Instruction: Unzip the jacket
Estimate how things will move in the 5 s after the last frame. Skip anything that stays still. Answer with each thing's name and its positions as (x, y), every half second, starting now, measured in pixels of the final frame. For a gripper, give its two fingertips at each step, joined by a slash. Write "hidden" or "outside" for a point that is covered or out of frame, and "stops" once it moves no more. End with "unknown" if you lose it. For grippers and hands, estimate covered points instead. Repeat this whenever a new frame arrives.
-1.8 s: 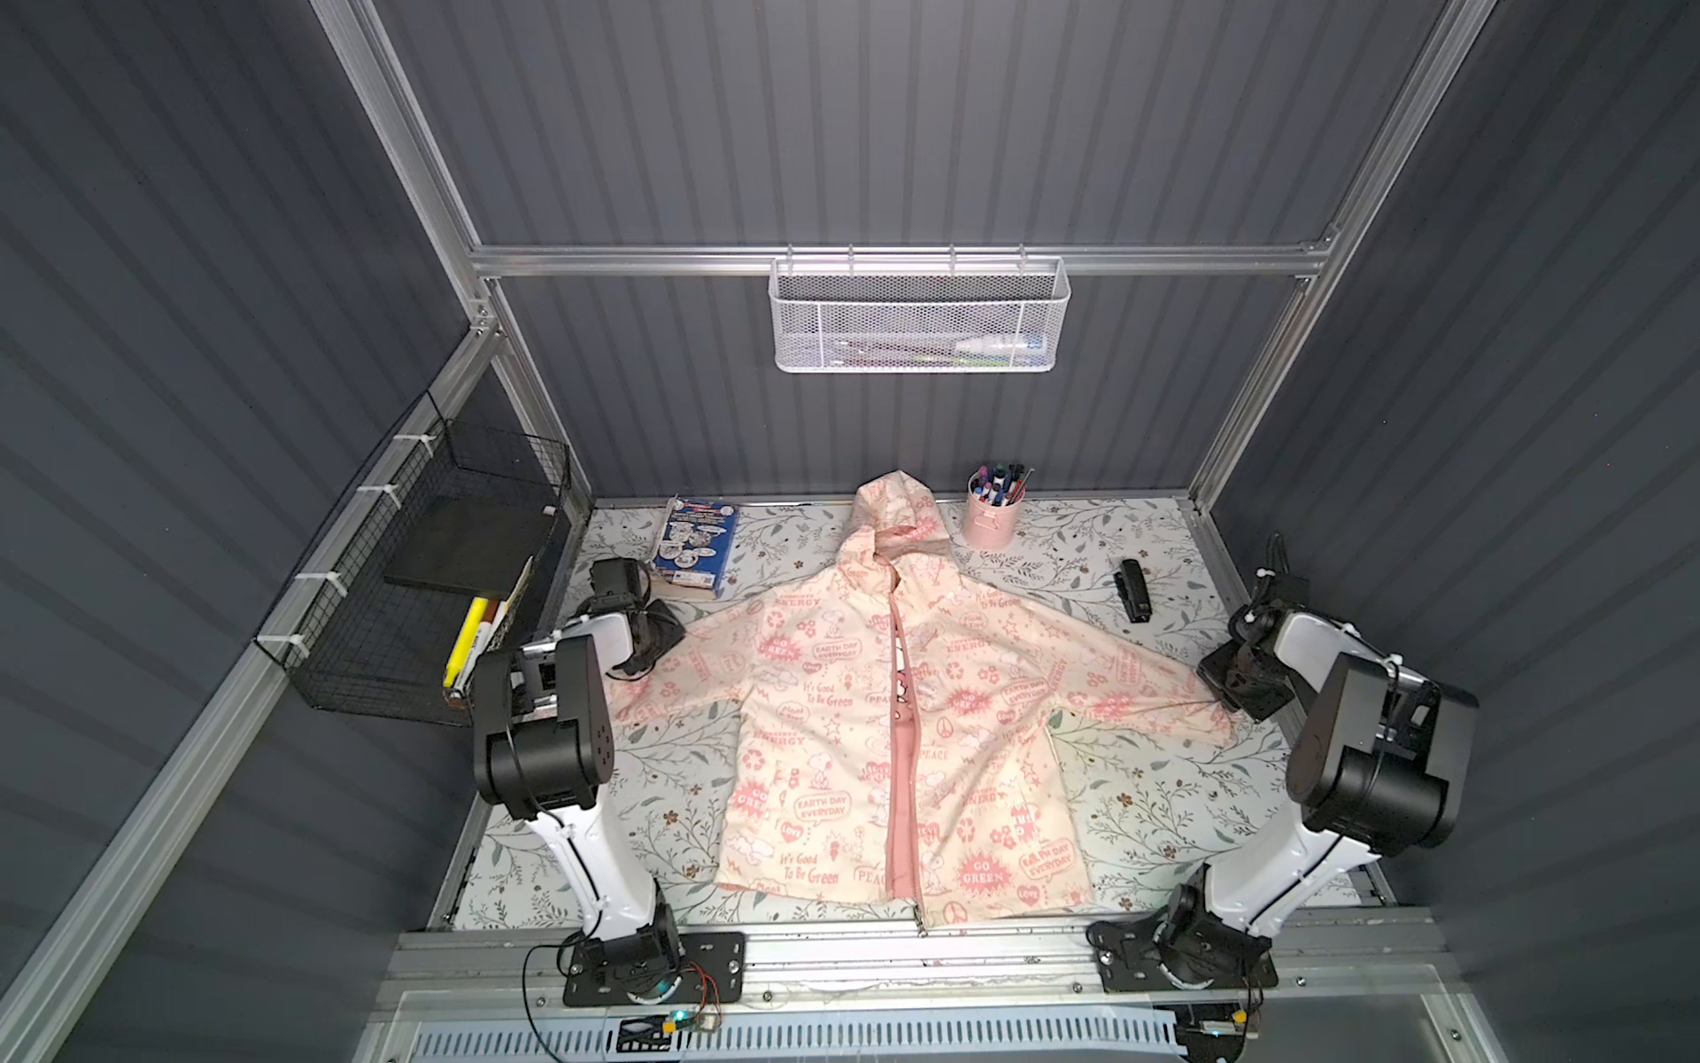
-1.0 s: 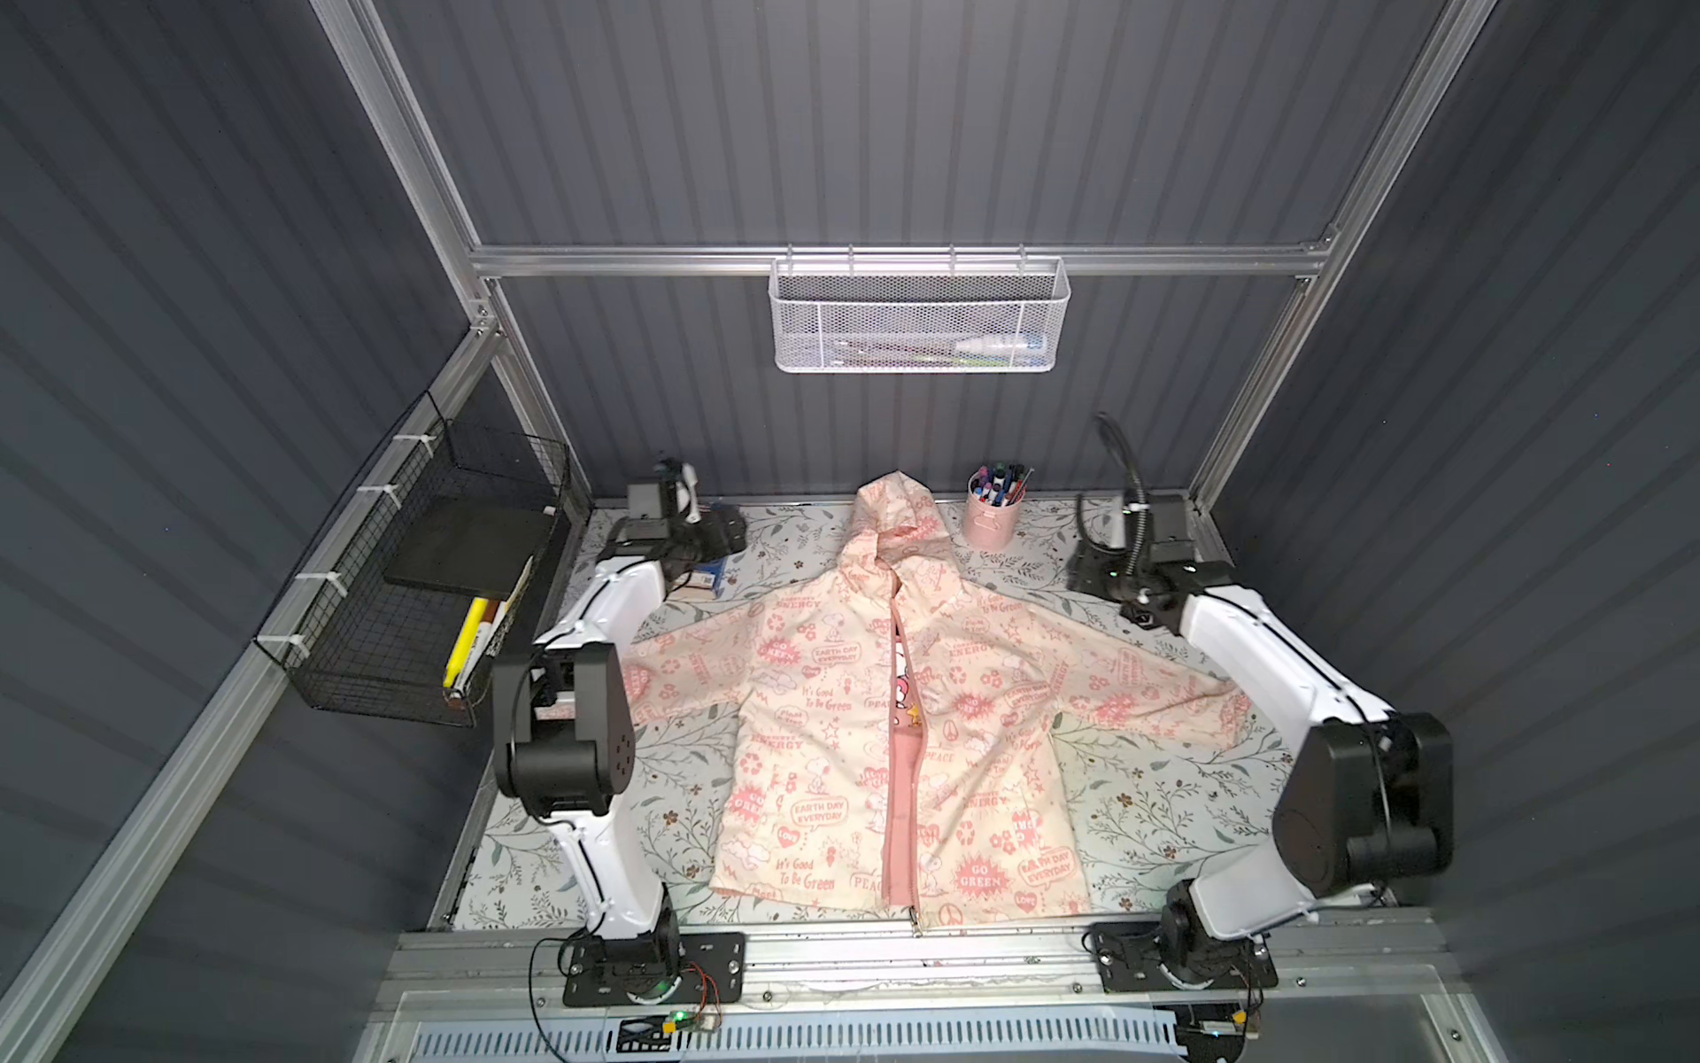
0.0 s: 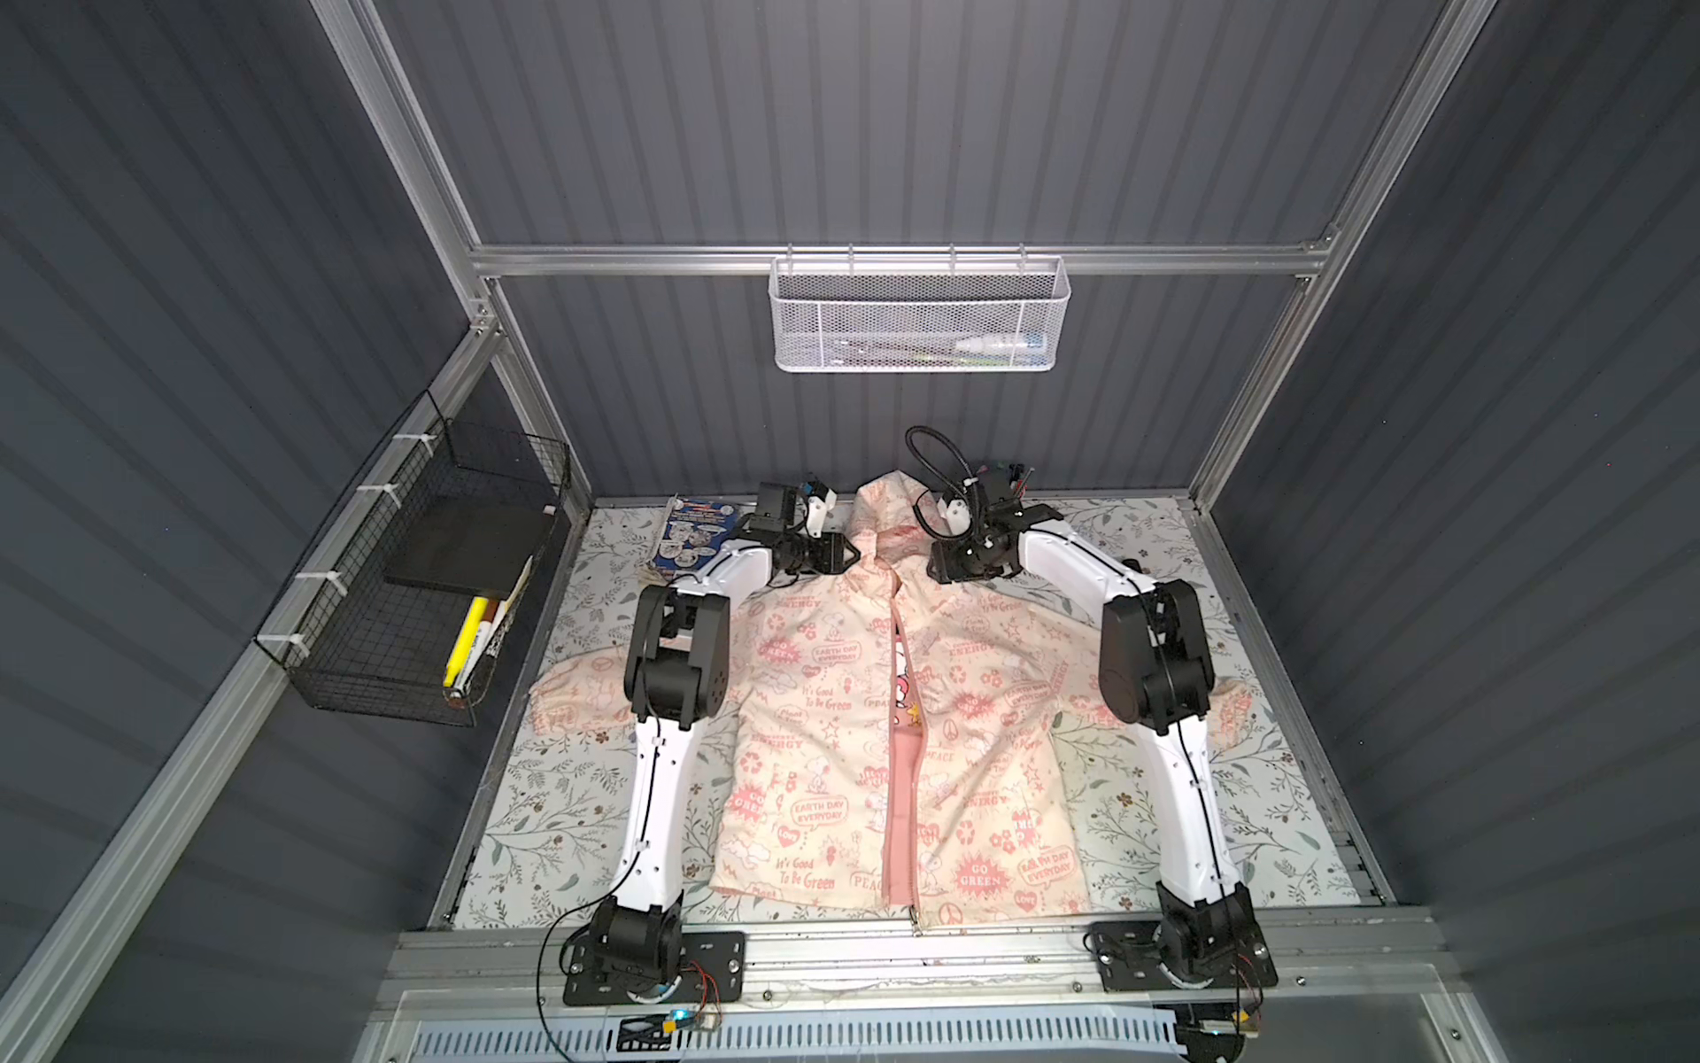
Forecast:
left gripper: (855, 547)/(853, 566) (843, 557)/(841, 576) (862, 547)/(860, 565) (836, 583)/(833, 604) (836, 702)/(835, 723) (834, 759)/(834, 781) (850, 758)/(850, 782) (840, 626)/(838, 647) (771, 595)/(777, 614) (745, 598)/(753, 618) (716, 615)/(724, 636)
right gripper: (932, 577)/(932, 558) (941, 571)/(941, 552) (958, 560)/(958, 542) (959, 558)/(959, 539) (959, 554)/(959, 535) (959, 553)/(959, 534) (957, 550)/(957, 532) (991, 578)/(993, 557) (1014, 702)/(1012, 678) (1015, 740)/(1012, 716) (1034, 736)/(1029, 715)

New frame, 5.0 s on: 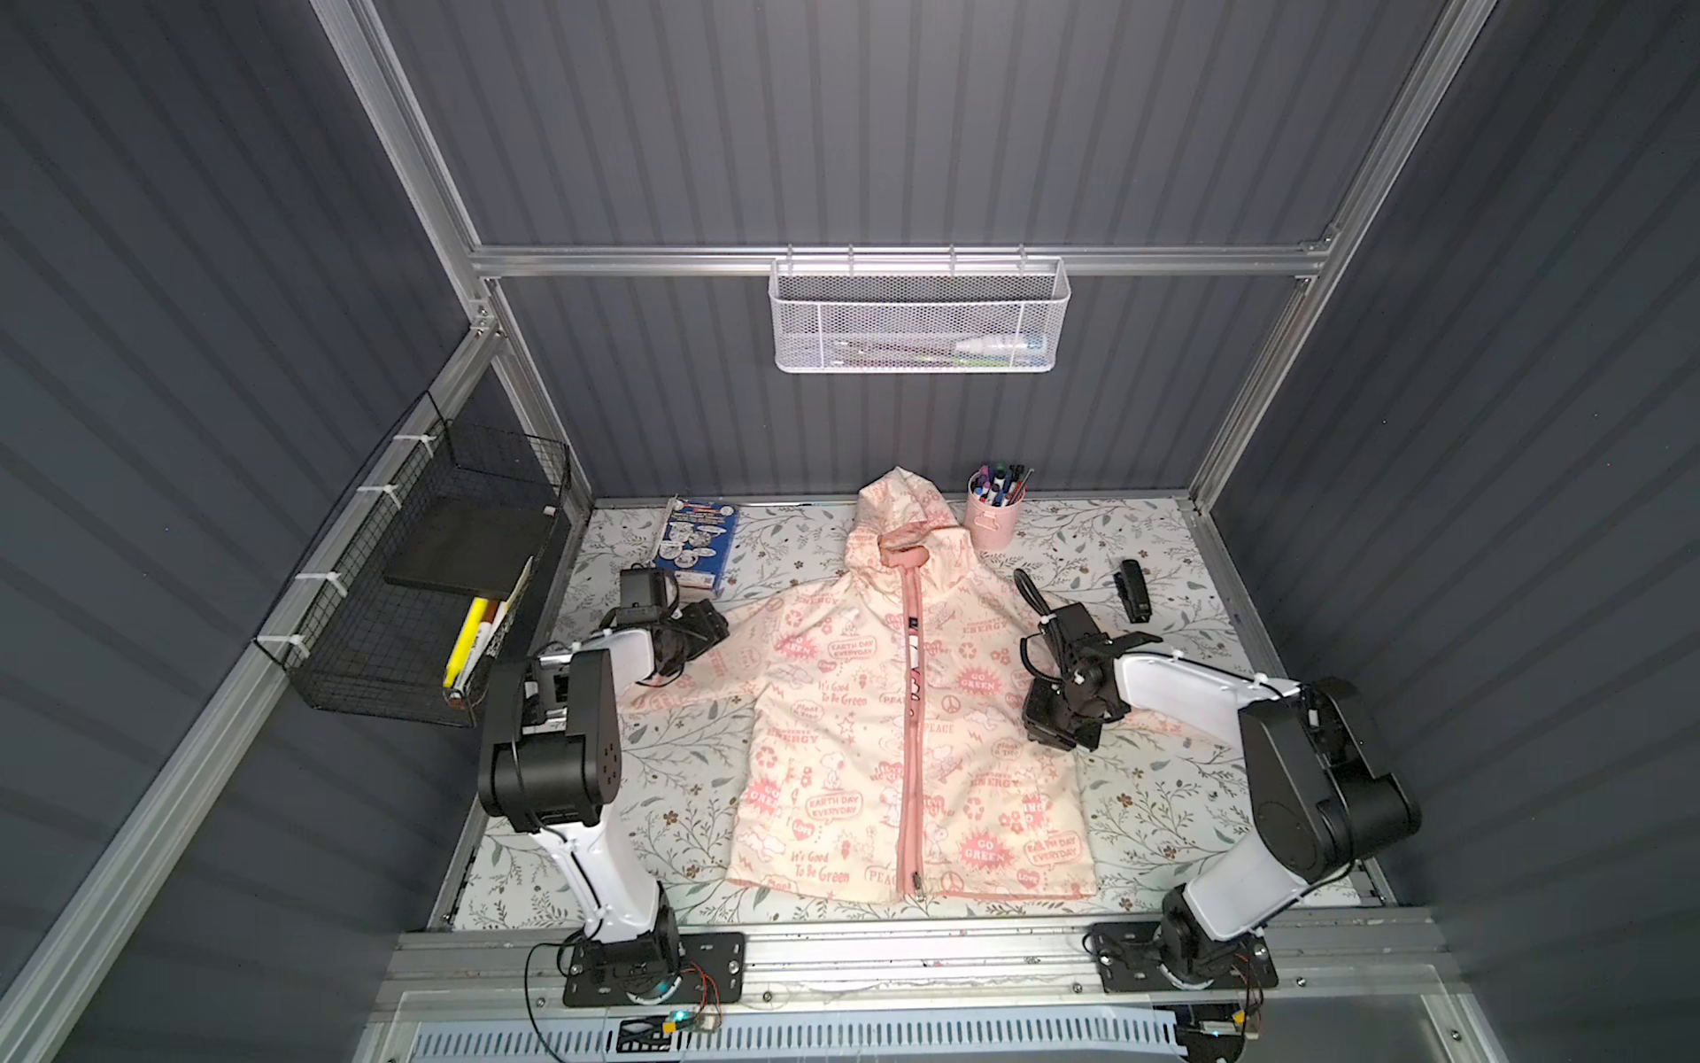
left gripper: (717, 614)/(725, 635) (702, 624)/(710, 645) (741, 625)/(746, 648) (796, 704)/(795, 726) (818, 753)/(813, 774) (811, 758)/(804, 779) (802, 693)/(799, 715) (793, 629)/(794, 650) (784, 606)/(787, 629) stops
right gripper: (1033, 736)/(1028, 715) (1048, 739)/(1043, 717) (1026, 714)/(1028, 690) (1016, 734)/(1013, 711) (1015, 742)/(1010, 719) (1020, 732)/(1015, 711) (1021, 700)/(1016, 678) (1022, 667)/(1017, 646) (1027, 659)/(1021, 637) stops

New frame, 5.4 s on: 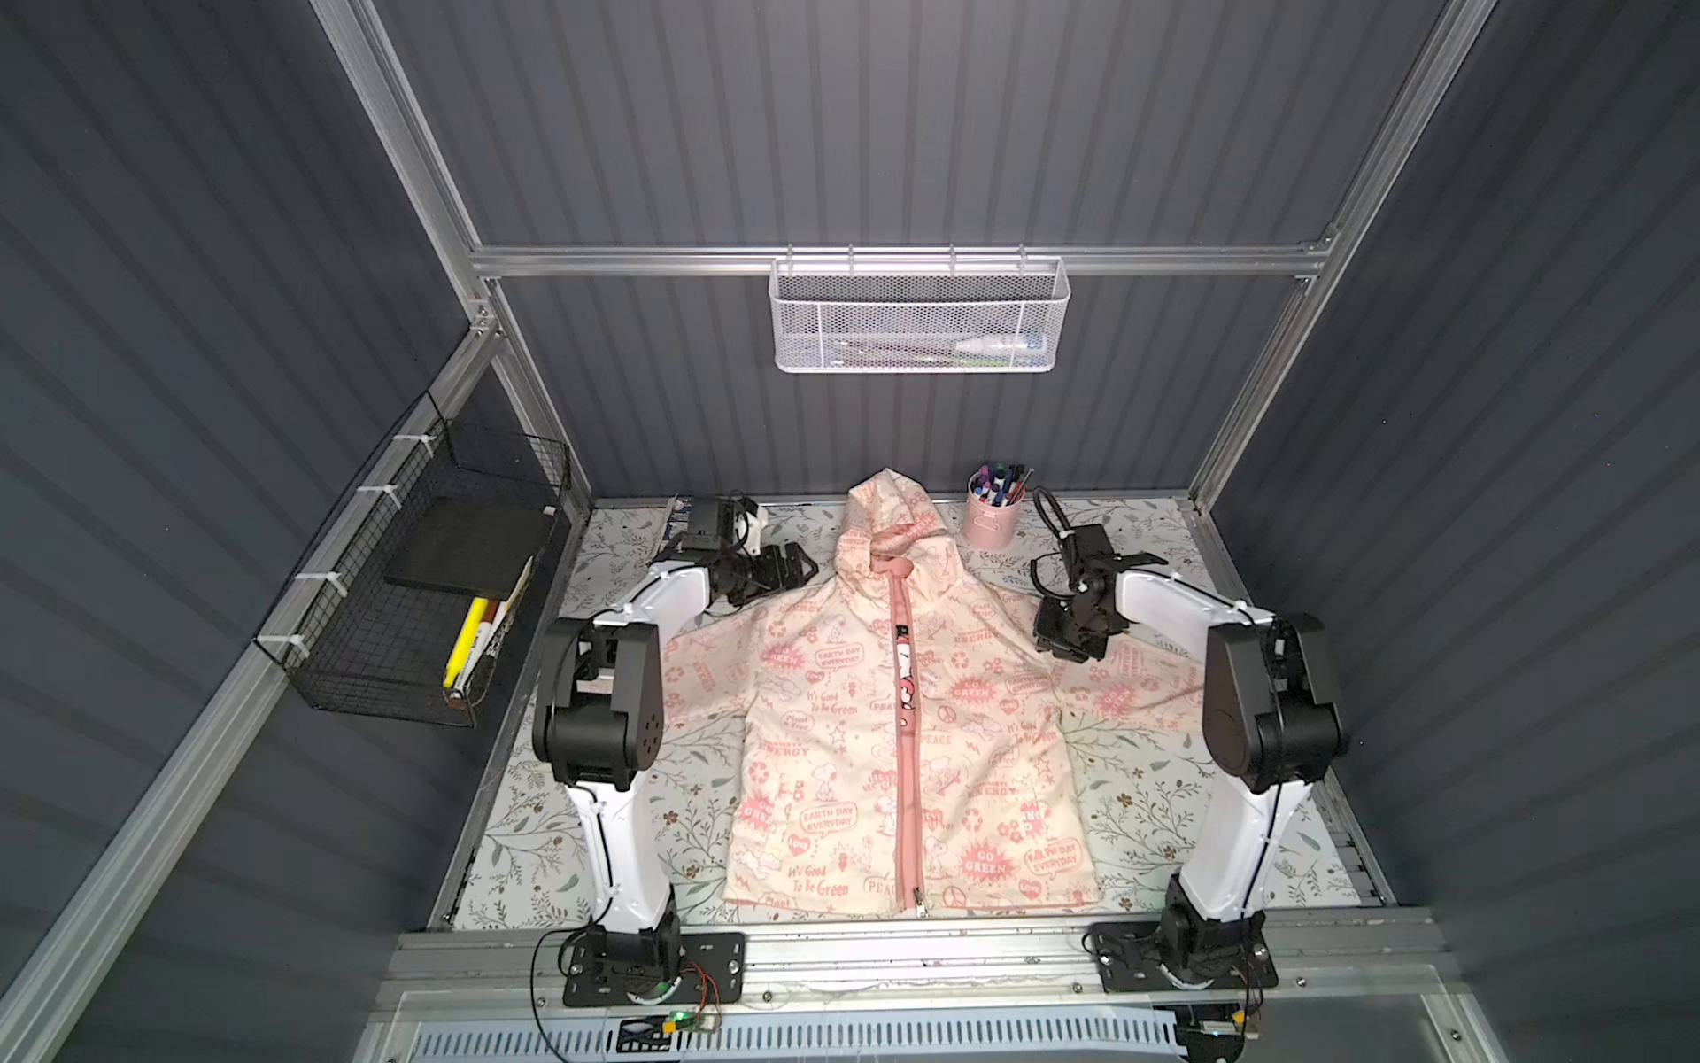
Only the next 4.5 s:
left gripper: (805, 550)/(810, 577) (741, 521)/(776, 524) (692, 554)/(743, 552) (642, 587)/(711, 580) (608, 614)/(689, 605) (630, 611)/(704, 609) stops
right gripper: (1041, 651)/(1036, 630) (1068, 601)/(1084, 571) (1072, 605)/(1096, 571) (1075, 610)/(1108, 571) (1081, 613)/(1121, 571) (1092, 615)/(1133, 575) (1094, 632)/(1140, 590) stops

